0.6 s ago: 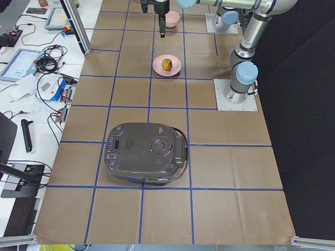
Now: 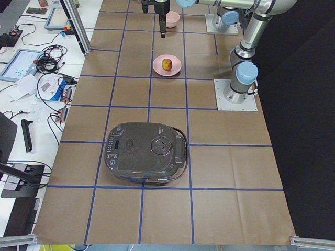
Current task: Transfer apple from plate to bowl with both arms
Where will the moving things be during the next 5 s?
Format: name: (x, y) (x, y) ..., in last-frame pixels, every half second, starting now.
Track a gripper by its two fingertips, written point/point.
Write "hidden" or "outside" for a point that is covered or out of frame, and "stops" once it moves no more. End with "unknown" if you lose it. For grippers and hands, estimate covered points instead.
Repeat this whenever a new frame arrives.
red-yellow apple: (167, 64) (167, 64) (167, 64) (167, 64) (167, 64) (163, 56) (160, 47) (158, 40) (159, 34) (160, 31) (161, 32)
pink bowl: (171, 19) (171, 19) (171, 19) (171, 19) (171, 19) hidden hidden hidden (164, 38) stops
left gripper: (163, 37)/(163, 32) (164, 47)/(164, 42) (164, 57)/(164, 51) (165, 66)/(165, 60) (166, 69)/(166, 62) (163, 61)/(163, 54) (159, 53)/(159, 46) (157, 45)/(157, 38) (158, 39)/(159, 32) (160, 36)/(160, 30) (162, 36)/(162, 30)

